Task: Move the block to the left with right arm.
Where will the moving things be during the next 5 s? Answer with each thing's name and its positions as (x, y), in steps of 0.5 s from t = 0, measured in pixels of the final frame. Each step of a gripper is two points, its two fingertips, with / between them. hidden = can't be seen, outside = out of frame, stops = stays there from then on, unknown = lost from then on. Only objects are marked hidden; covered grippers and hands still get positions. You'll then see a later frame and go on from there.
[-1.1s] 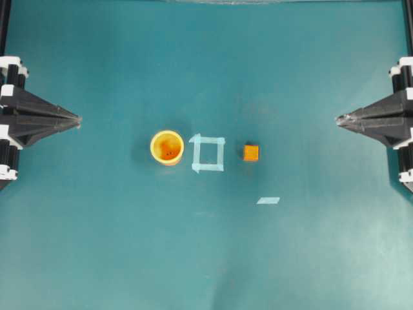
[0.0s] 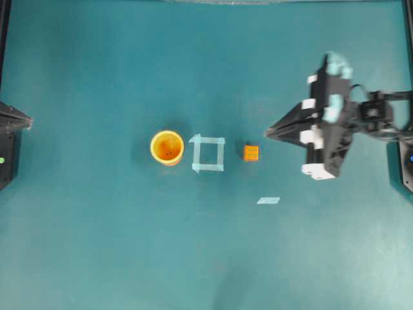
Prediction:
small orange block: (251, 153) (251, 153) (251, 153) (241, 152) (232, 150) (215, 148) (170, 143) (125, 138) (98, 135) (94, 135) (94, 135)
robot's right gripper: (268, 141)/(269, 128) (250, 150)/(251, 131) (250, 163)/(252, 129) (249, 176)/(250, 140) (246, 172)/(247, 145) (211, 163)/(213, 133) (157, 156)/(160, 123) (115, 154)/(119, 121) (91, 153)/(95, 121) stops

